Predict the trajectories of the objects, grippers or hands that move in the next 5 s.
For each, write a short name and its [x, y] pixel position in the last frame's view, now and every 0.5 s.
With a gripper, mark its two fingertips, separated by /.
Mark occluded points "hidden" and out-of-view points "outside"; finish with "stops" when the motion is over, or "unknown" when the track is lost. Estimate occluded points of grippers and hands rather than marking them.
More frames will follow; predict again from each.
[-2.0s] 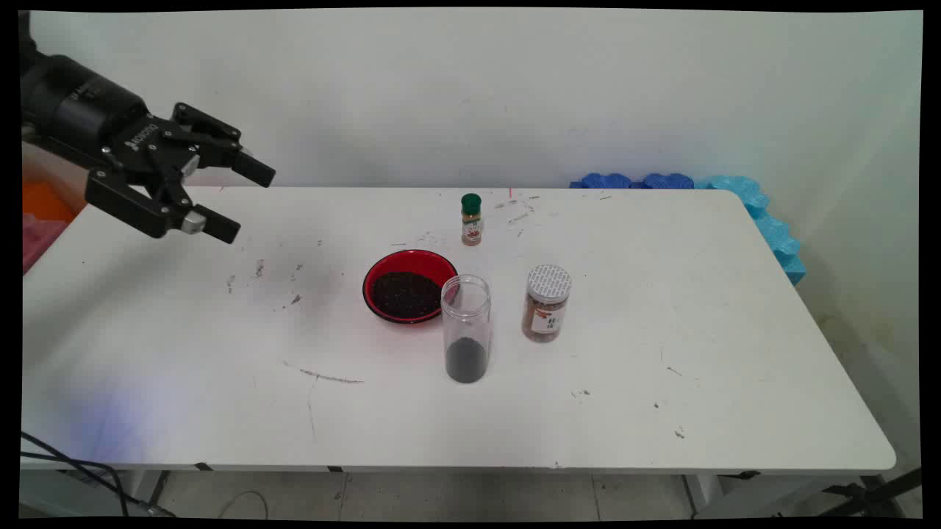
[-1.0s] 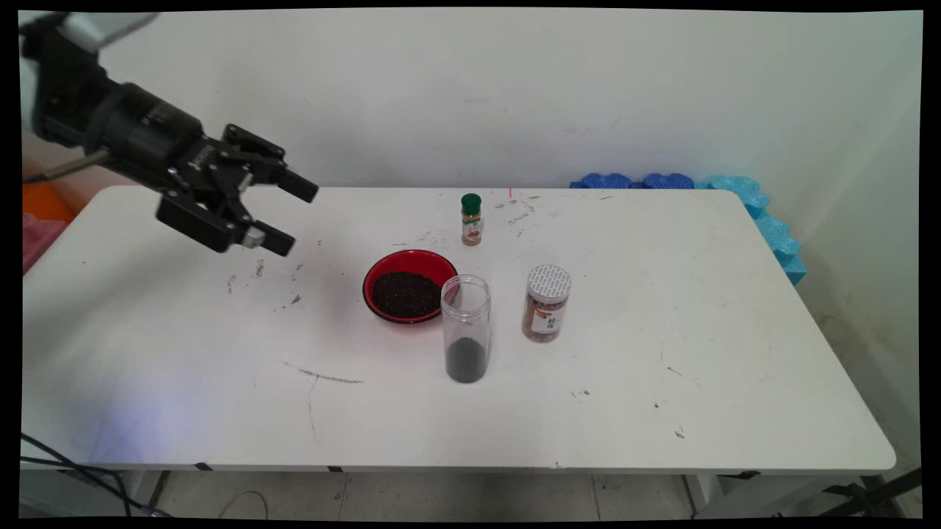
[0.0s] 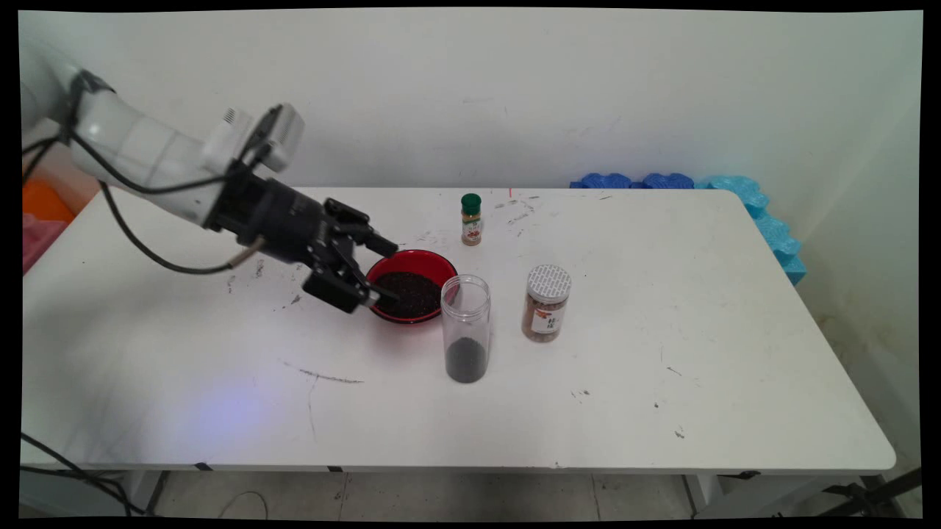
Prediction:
tall clear plastic jar: [466, 328] [466, 328] [466, 328] [466, 328] [466, 327] [465, 323] [454, 306] [426, 277] [388, 246] [370, 229] [364, 230]
black two-finger gripper: [396, 301]/[396, 251] [431, 327]/[430, 280] [453, 339]/[451, 291] [464, 344]/[461, 297] [473, 345]/[468, 302] [477, 336]/[472, 299] [464, 320]/[458, 280] [432, 291]/[433, 252] [393, 257]/[399, 221] [371, 238]/[382, 203] [365, 240]/[378, 205]

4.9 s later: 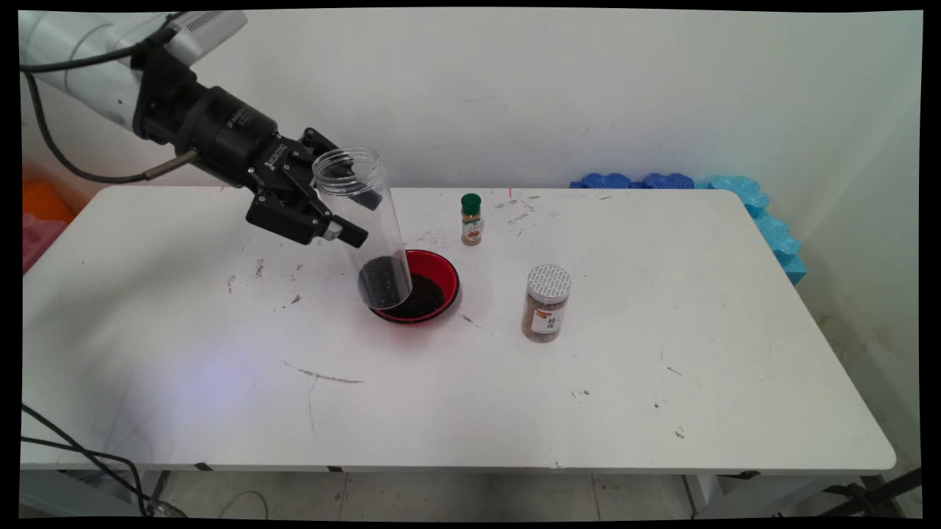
tall clear plastic jar: [365, 228] [363, 242] [369, 250] [375, 258] [388, 261] [398, 260] [410, 254] [420, 242] [428, 230] [440, 218] [449, 211]
black two-finger gripper: [365, 240]/[378, 203] [365, 246]/[375, 217] [374, 245]/[379, 224] [385, 243]/[384, 231] [399, 236]/[385, 246] [411, 224]/[391, 252] [419, 208]/[397, 248] [425, 194]/[403, 244] [431, 186]/[409, 240] [439, 181]/[418, 235] [446, 177]/[428, 232]

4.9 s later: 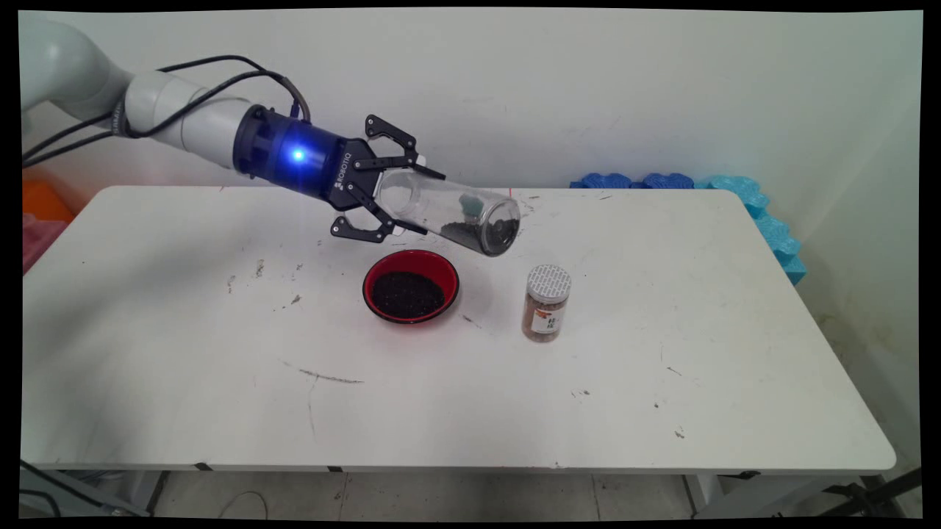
tall clear plastic jar: [448, 212] [455, 207] [460, 204] [462, 202] [464, 199] [462, 192] [462, 182] [464, 171] [466, 160] [466, 153] [467, 146]
black two-finger gripper: [445, 178]/[426, 232] [451, 175]/[436, 231] [453, 173]/[440, 230] [455, 171]/[442, 229] [456, 169]/[445, 228] [450, 164]/[443, 221] [449, 158]/[444, 213] [450, 153]/[446, 205] [453, 149]/[448, 196] [454, 143]/[448, 190] [454, 137]/[450, 186]

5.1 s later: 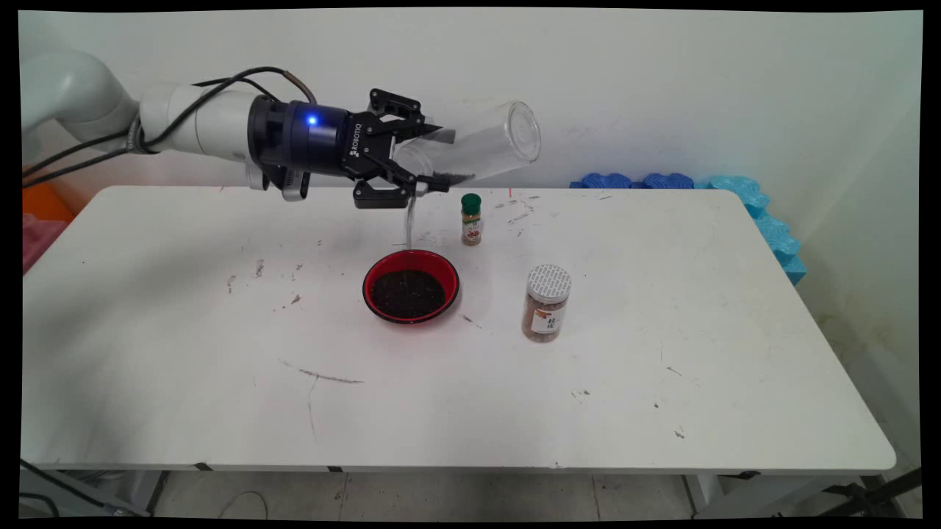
tall clear plastic jar: [468, 145] [467, 145] [464, 152] [461, 160] [460, 165] [459, 171] [459, 177] [459, 182] [459, 187] [459, 193] [459, 203]
black two-finger gripper: [454, 137]/[450, 185] [453, 137]/[449, 185] [450, 143]/[446, 190] [448, 149]/[443, 196] [447, 151]/[442, 199] [447, 151]/[442, 202] [448, 151]/[441, 204] [451, 150]/[441, 204] [454, 150]/[441, 204] [457, 151]/[444, 199] [459, 171]/[443, 203]

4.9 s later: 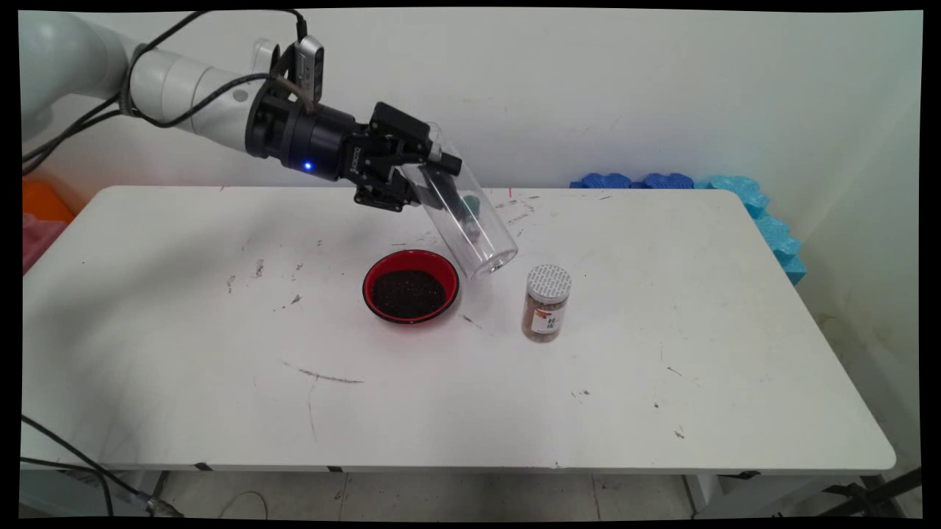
tall clear plastic jar: [459, 201] [457, 214] [459, 216] [470, 211] [474, 221] [476, 236] [475, 253] [474, 274] [475, 299] [475, 314] [476, 322]
black two-finger gripper: [459, 168]/[443, 203] [464, 191]/[447, 206] [470, 206]/[460, 197] [479, 212]/[472, 188] [483, 229]/[479, 198] [485, 242]/[482, 209] [486, 258]/[481, 224] [484, 283]/[480, 247] [485, 310]/[480, 272] [486, 326]/[481, 287] [487, 334]/[483, 296]

